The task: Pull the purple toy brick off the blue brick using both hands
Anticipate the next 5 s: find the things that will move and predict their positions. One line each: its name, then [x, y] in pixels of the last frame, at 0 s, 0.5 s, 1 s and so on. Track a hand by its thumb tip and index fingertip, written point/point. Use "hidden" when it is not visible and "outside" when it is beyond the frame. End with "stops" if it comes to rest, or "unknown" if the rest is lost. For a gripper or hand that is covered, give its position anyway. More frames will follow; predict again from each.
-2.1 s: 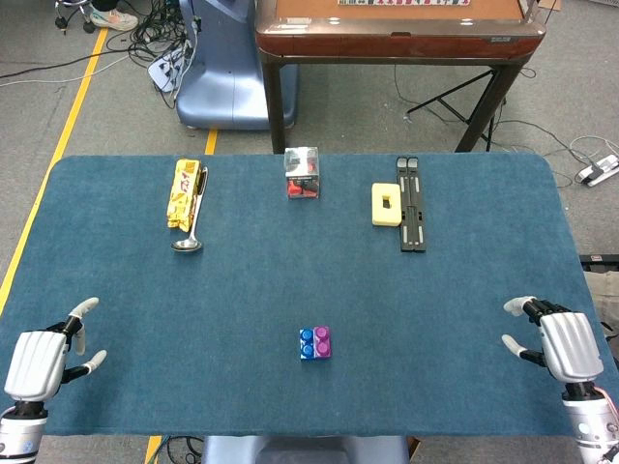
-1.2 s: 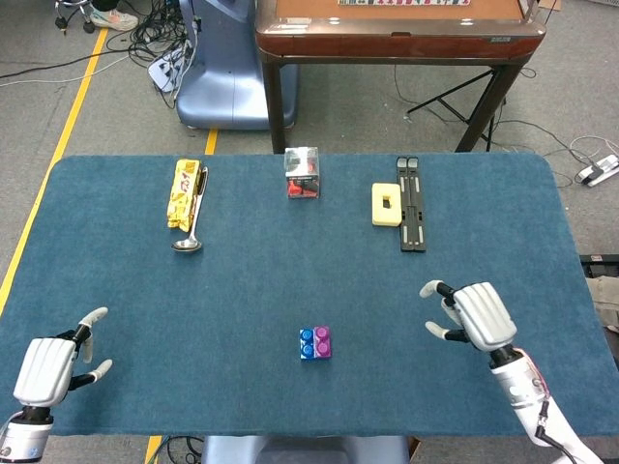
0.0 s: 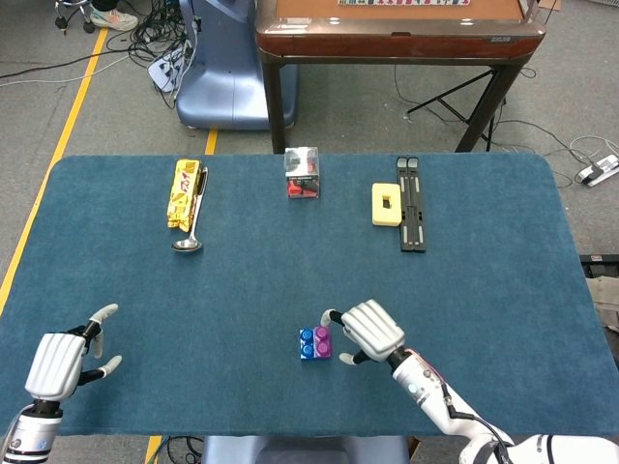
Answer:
purple toy brick: [322, 341] [322, 341] [322, 341] [323, 340] [322, 330] [322, 324] stops
blue toy brick: [314, 344] [314, 344] [314, 344] [314, 344] [315, 335] [315, 331] stops
right robot hand: [340, 357]/[323, 324] [336, 362]/[310, 321] [330, 362]/[303, 319] [325, 359]/[300, 315] [328, 347]/[304, 302] [330, 339]/[307, 296] [332, 340]/[307, 298] [333, 341]/[308, 300] [334, 341]/[310, 305] [331, 340]/[313, 309] [332, 337]/[315, 307]

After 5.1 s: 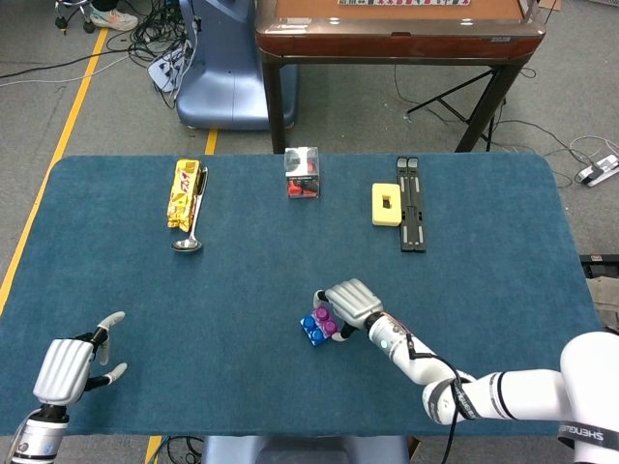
purple toy brick: [326, 321] [330, 304] [331, 284] [324, 271] [306, 267] [289, 268] [277, 272] [269, 275] [263, 278] stops
blue toy brick: [318, 327] [318, 310] [315, 289] [306, 275] [289, 272] [272, 273] [260, 276] [252, 279] [246, 283] [245, 286] [244, 288]
left robot hand: [126, 364]/[124, 313] [140, 354]/[138, 303] [175, 339]/[173, 283] [214, 326]/[211, 263] [238, 318]/[233, 252] [247, 312]/[238, 248] [248, 308]/[236, 245] [251, 308]/[237, 244] [251, 307]/[237, 247] [251, 305]/[243, 266] [251, 307]/[243, 268]
right robot hand: [333, 336]/[316, 306] [334, 321]/[321, 288] [333, 303]/[322, 267] [326, 290]/[315, 252] [309, 287]/[298, 249] [291, 288]/[280, 250] [280, 291]/[269, 253] [272, 294]/[260, 256] [266, 297]/[255, 260] [264, 300]/[253, 262] [263, 301]/[252, 264]

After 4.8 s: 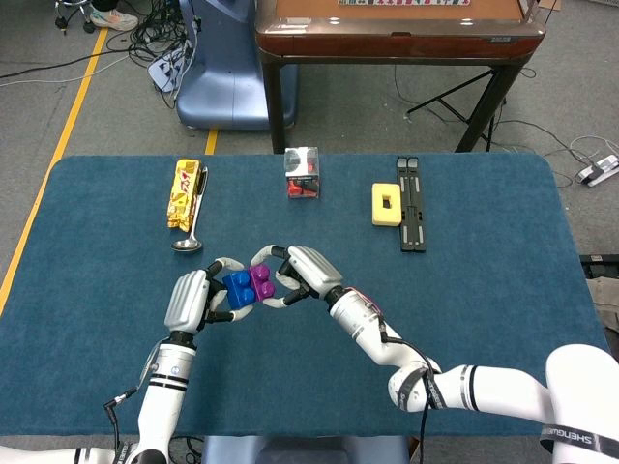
purple toy brick: [261, 281] [259, 282] [261, 282] [261, 282] [263, 282] [264, 281] [266, 280] [269, 277] [280, 273] [301, 274] [329, 283]
blue toy brick: [244, 288] [246, 288] [248, 289] [251, 291] [252, 292] [254, 293] [256, 294] [257, 296] [261, 304] [260, 314] [257, 325]
left robot hand: [251, 306]/[243, 268] [251, 307]/[244, 269] [253, 308]/[246, 270] [257, 312]/[247, 271] [258, 312]/[249, 272] [259, 313]/[251, 272] [261, 315]/[252, 274] [262, 318]/[253, 276] [263, 326]/[258, 284] [260, 335]/[257, 295] [253, 345]/[254, 305]
right robot hand: [264, 301]/[252, 264] [262, 302]/[251, 264] [263, 302]/[253, 264] [263, 302]/[254, 264] [264, 301]/[256, 264] [266, 301]/[258, 263] [268, 299]/[259, 261] [271, 296]/[263, 258] [283, 291]/[275, 253] [304, 291]/[295, 255] [333, 300]/[322, 267]

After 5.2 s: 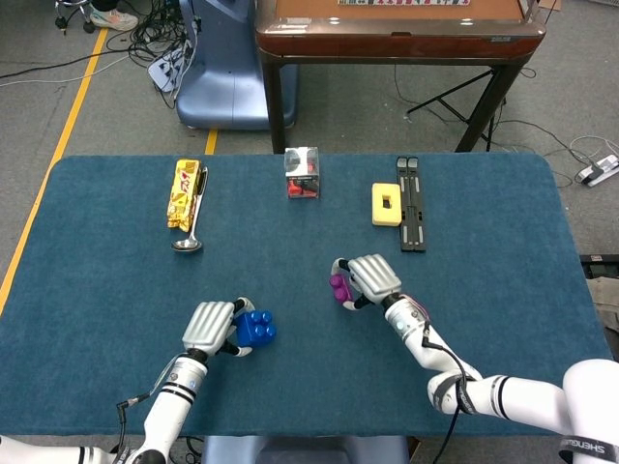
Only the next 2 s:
blue toy brick: [255, 329] [275, 319] [291, 315] stops
left robot hand: [251, 349]/[252, 309] [239, 344]/[241, 288] [210, 335]/[209, 274] [144, 328]/[138, 270] [86, 346]/[79, 289]
right robot hand: [344, 304]/[334, 274] [356, 302]/[344, 253] [387, 299]/[374, 242] [440, 318]/[432, 262] [487, 340]/[487, 282]

